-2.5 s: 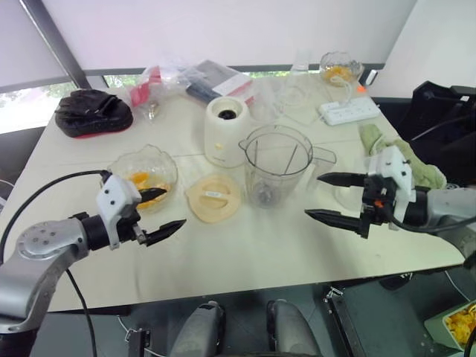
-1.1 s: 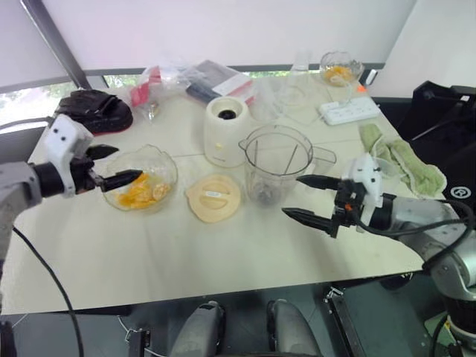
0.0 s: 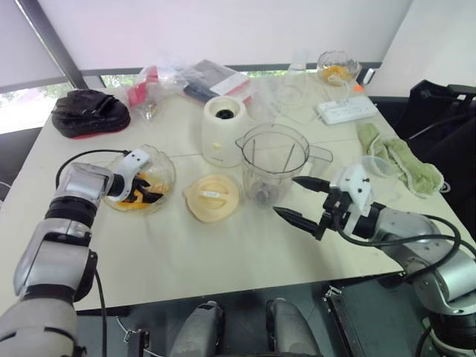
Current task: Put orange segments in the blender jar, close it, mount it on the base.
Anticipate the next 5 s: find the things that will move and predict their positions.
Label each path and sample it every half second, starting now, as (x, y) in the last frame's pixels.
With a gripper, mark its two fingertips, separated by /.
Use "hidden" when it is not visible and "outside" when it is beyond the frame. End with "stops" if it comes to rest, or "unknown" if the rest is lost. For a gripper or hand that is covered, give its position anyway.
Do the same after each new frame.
orange segment: (158, 190) (157, 189) (155, 186) (153, 187) (154, 187) (155, 187) (151, 183) (145, 177) (138, 171) (165, 115) (282, 91)
left gripper: (164, 196)/(151, 185) (165, 194)/(151, 184) (162, 192)/(152, 187) (158, 196)/(149, 191) (160, 191)/(151, 189) (166, 184)/(159, 183) (164, 179)/(158, 178) (157, 174)/(152, 173) (150, 169)/(145, 168) (179, 112)/(174, 110) (299, 91)/(292, 87)
right gripper: (272, 207)/(292, 178) (273, 207)/(292, 178) (272, 207)/(292, 178) (268, 210)/(288, 180) (265, 210)/(284, 180) (264, 210)/(283, 180) (265, 210)/(283, 180) (264, 210)/(283, 180) (264, 210)/(283, 180) (267, 213)/(286, 182) (279, 217)/(303, 191)

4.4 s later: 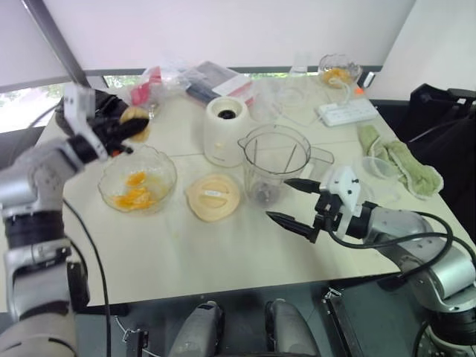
orange segment: (135, 124) (281, 79) (286, 141) (273, 180) (271, 188) stops
left gripper: (150, 120)/(144, 119) (298, 77)/(292, 74) (300, 148)/(292, 141) (288, 116)/(277, 97) (242, 192)/(233, 168) (241, 221)/(231, 196) (240, 224)/(229, 198) (238, 226)/(227, 200) (237, 225)/(225, 200) stops
right gripper: (265, 212)/(283, 181) (277, 216)/(299, 189) (289, 225)/(318, 200) (294, 223)/(323, 198) (340, 202)/(377, 188) (384, 193)/(426, 191) (388, 197)/(430, 198) (387, 192)/(424, 192) (387, 189)/(417, 187) (390, 186)/(404, 184) (394, 181)/(403, 179)

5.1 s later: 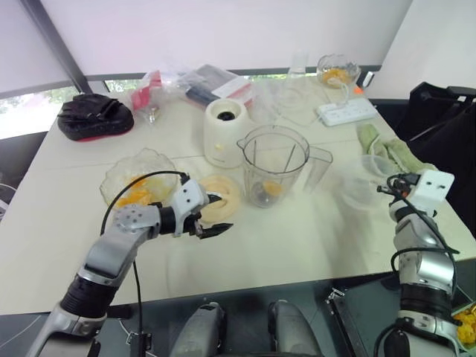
clear plastic measuring cup: (370, 181) (393, 106) (349, 91) (326, 101) (319, 104) (315, 106) (314, 106) (322, 104) (361, 119) (365, 144) (362, 165)
left gripper: (234, 225)/(222, 199) (228, 213)/(215, 190) (230, 201)/(216, 178) (233, 187)/(216, 165) (233, 187)/(217, 165) (234, 189)/(218, 166) (234, 190)/(219, 167) (234, 192)/(219, 168) (234, 192)/(218, 169) (233, 201)/(218, 177) (234, 210)/(219, 184)
right gripper: (394, 180)/(403, 178) (422, 105)/(430, 102) (376, 71)/(383, 66) (351, 75)/(357, 68) (344, 75)/(350, 68) (340, 76)/(346, 69) (339, 77)/(345, 70) (347, 81)/(354, 75) (388, 120)/(397, 118) (388, 150)/(396, 148) (383, 171)/(392, 170)

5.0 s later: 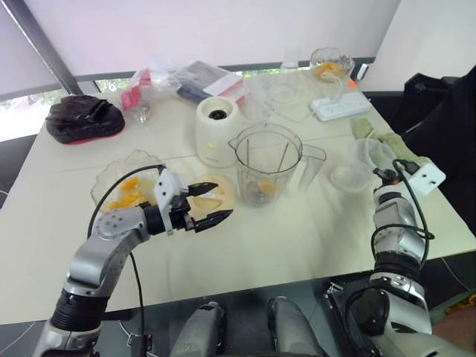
pale yellow blender lid: (209, 199) (209, 199) (209, 199) (209, 199) (209, 199) (209, 199) (209, 199) (209, 199) (209, 199) (210, 195) (210, 182)
left gripper: (234, 210)/(219, 184) (233, 210)/(218, 184) (234, 209)/(219, 184) (235, 210)/(220, 184) (224, 203)/(212, 178) (209, 207)/(203, 183) (207, 202)/(205, 184) (209, 205)/(208, 186) (210, 206)/(211, 188) (212, 196)/(212, 188) (212, 184)/(211, 176)
right gripper: (383, 171)/(392, 170) (383, 171)/(396, 169) (380, 171)/(409, 172) (380, 175)/(414, 178) (348, 185)/(377, 180) (300, 189)/(324, 171) (280, 191)/(303, 170) (281, 193)/(306, 173) (283, 189)/(309, 171) (287, 188)/(314, 171) (296, 184)/(325, 171)

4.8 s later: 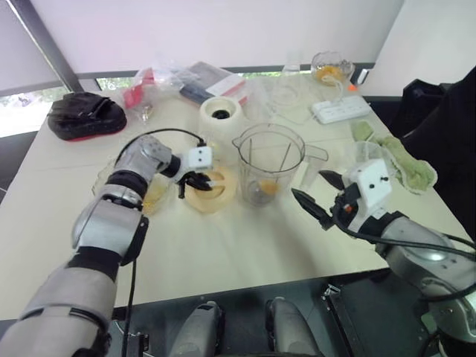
orange segment: (269, 187) (269, 187) (269, 187) (269, 187) (268, 187) (268, 187) (271, 188) (274, 190) (278, 193) (279, 194) (273, 191)
clear plastic measuring cup: (362, 165) (362, 165) (362, 165) (362, 165) (362, 165) (362, 165) (362, 165) (366, 168) (370, 173) (373, 176) (364, 170)
pale yellow blender lid: (210, 187) (209, 174) (195, 170) (182, 133) (209, 102) (259, 118) (271, 141) (277, 154) (281, 160) (282, 158) (273, 155)
clear blender jar: (271, 164) (271, 164) (271, 164) (271, 164) (270, 165) (271, 165) (274, 166) (279, 170) (283, 173) (283, 173) (276, 170)
left gripper: (213, 189)/(212, 182) (211, 176)/(209, 166) (197, 173)/(195, 163) (186, 137)/(181, 125) (211, 105)/(206, 91) (259, 121)/(257, 107) (272, 144)/(273, 132) (277, 156)/(280, 145) (283, 161)/(285, 150) (284, 158)/(284, 147) (283, 158)/(282, 131)
right gripper: (291, 188)/(318, 172) (304, 179)/(335, 169) (300, 170)/(331, 163) (303, 167)/(321, 161) (303, 164)/(312, 161) (303, 166)/(312, 162) (307, 170)/(316, 166) (311, 174)/(319, 171) (314, 177)/(323, 174) (314, 176)/(323, 172) (307, 170)/(316, 167)

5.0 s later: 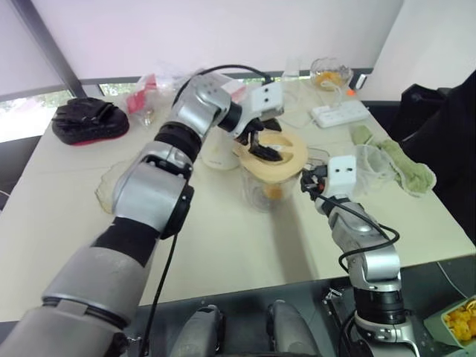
orange segment: (273, 191) (268, 188) (269, 155) (256, 84) (235, 73) (217, 91) (215, 94) (220, 98) (217, 101) stops
pale yellow blender lid: (273, 155) (266, 152) (272, 110) hidden (218, 12) (206, 14) (201, 20) (206, 28) (202, 34) (199, 34) (197, 35)
clear blender jar: (276, 170) (270, 167) (272, 131) (256, 59) (229, 48) (210, 63) (207, 65) (212, 69) (210, 73) stops
left gripper: (283, 158)/(282, 131) (250, 115)/(240, 93) (220, 156)/(204, 137) (207, 188)/(184, 174) (201, 178)/(174, 169) (196, 178)/(167, 170) (194, 179)/(164, 171) (195, 180)/(166, 170) (196, 179)/(167, 170) (197, 181)/(168, 171) (183, 174)/(154, 162)
right gripper: (307, 170)/(316, 167) (303, 165)/(312, 162) (309, 129)/(318, 126) (301, 42)/(310, 40) (272, 29)/(281, 27) (249, 52)/(258, 48) (244, 56)/(253, 52) (248, 60)/(257, 57) (245, 65)/(255, 62) (238, 88)/(264, 83) (248, 130)/(280, 122)

